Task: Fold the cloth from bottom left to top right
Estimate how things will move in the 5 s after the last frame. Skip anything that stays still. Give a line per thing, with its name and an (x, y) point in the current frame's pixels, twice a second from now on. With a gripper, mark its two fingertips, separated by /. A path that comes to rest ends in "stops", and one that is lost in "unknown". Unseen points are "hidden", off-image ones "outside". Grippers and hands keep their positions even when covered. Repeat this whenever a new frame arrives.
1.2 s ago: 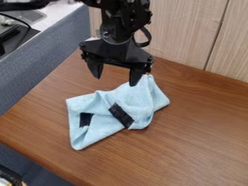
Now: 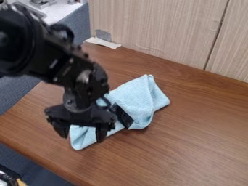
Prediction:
light blue cloth: (115, 110) (116, 110) (114, 112) (112, 106) (118, 95) (128, 87) (138, 79) (141, 78) (140, 80) (131, 82) (129, 81)
black robot gripper: (65, 138)/(100, 142) (70, 144)/(95, 146) (76, 147)/(88, 148) (89, 132)/(98, 133) (108, 107)/(116, 109) (122, 93)/(129, 94) (136, 78)/(143, 78) (138, 78)/(146, 80) (135, 80)/(149, 81) (126, 81)/(152, 80) (124, 75)/(152, 73)

